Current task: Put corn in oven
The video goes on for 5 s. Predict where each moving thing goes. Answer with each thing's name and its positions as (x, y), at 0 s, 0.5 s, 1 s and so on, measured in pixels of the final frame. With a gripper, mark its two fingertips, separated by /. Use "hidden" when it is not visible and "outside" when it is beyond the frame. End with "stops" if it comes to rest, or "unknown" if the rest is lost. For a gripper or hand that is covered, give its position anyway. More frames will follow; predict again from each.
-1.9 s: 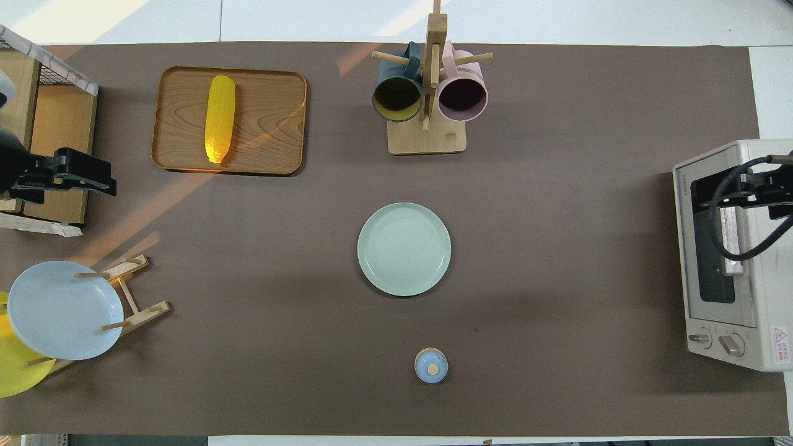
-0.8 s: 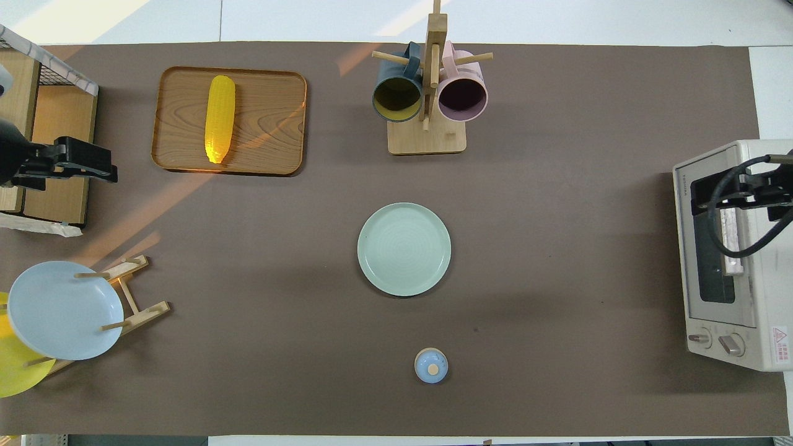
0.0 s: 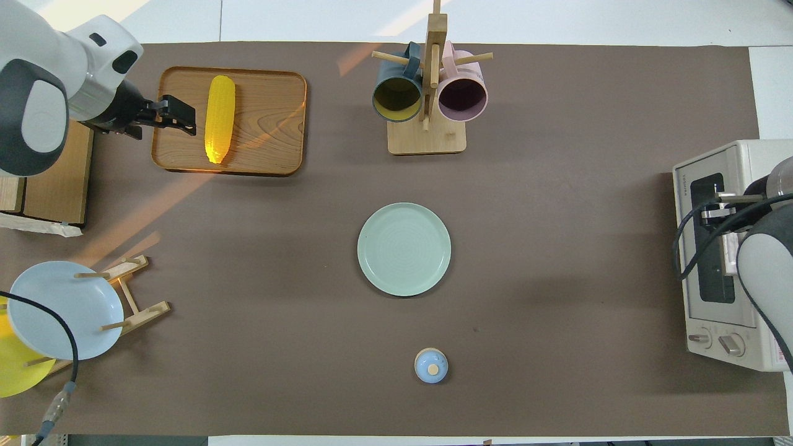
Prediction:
yellow corn cob: (219, 119) (219, 119) (219, 119) (220, 120) (228, 124) (342, 207) (399, 244) (400, 244) (401, 245) (399, 249) hidden
oven door with glass window: (716, 238) (716, 238) (710, 238) (678, 240) (653, 241) (644, 243) stops
robot's left gripper: (189, 127)/(138, 132) (226, 112)/(183, 108) (235, 117)/(197, 110) (231, 119)/(207, 115) (237, 115)/(208, 116) (355, 192)/(326, 192) (411, 233)/(385, 233) (415, 232)/(378, 232) (353, 185)/(304, 193) (211, 139)/(155, 146) (147, 159)/(83, 165)
robot's right gripper: (716, 228)/(716, 228) (731, 232)/(731, 232) (729, 233)/(728, 233) (656, 236)/(655, 236) (607, 238)/(606, 238) (596, 241)/(596, 241) (584, 238)/(579, 237) (615, 212)/(572, 208) (601, 211)/(551, 209) (472, 226)/(421, 218) (378, 253)/(334, 243)

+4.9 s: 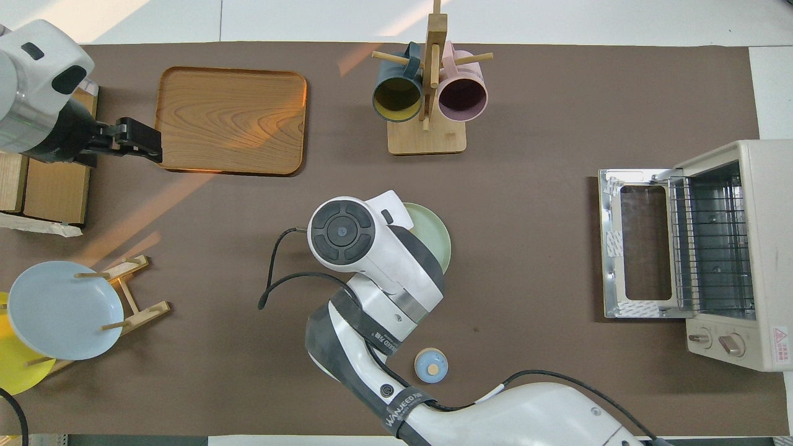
yellow corn cob: hidden (399, 249) (424, 251) (477, 230) hidden (685, 230) hidden hidden hidden (722, 250) (723, 250)
pale green plate: (404, 249) (404, 249) (417, 248) (464, 227) hidden hidden hidden hidden hidden (731, 247) (731, 247)
robot's left gripper: (156, 152)/(94, 158) (140, 171)/(74, 177) (113, 199)/(42, 207) (123, 208)/(53, 214) (117, 208)/(46, 214) (121, 204)/(52, 211) stops
robot's right gripper: (386, 248)/(341, 237) (376, 253)/(345, 245) (370, 253)/(367, 252) (421, 220)/(420, 220) (570, 192)/(568, 192) (601, 216)/(599, 216) (654, 228)/(652, 229) (676, 246)/(660, 247) (668, 237)/(640, 239) (583, 231)/(579, 231) (589, 243)/(588, 243)

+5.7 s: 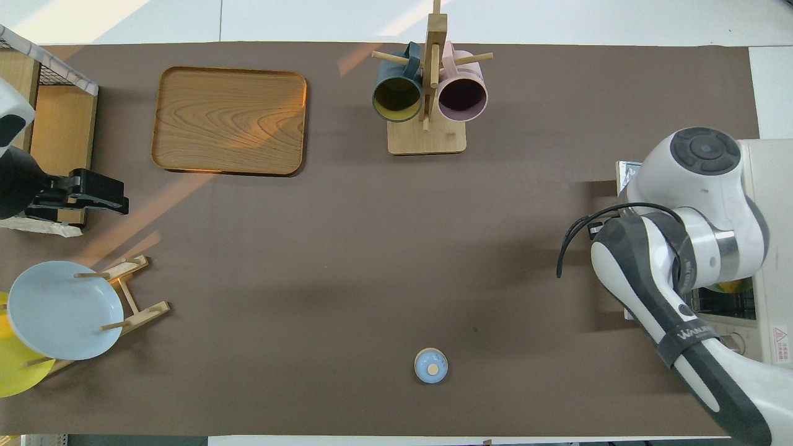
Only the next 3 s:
oven door with glass window: (654, 240) (701, 238) (716, 238) stops
robot's right gripper: (623, 241)/(621, 241) (727, 224)/(715, 226) (712, 198)/(653, 203) (727, 193)/(663, 193) (743, 209)/(674, 210) (765, 220)/(694, 220) (767, 220)/(696, 220)

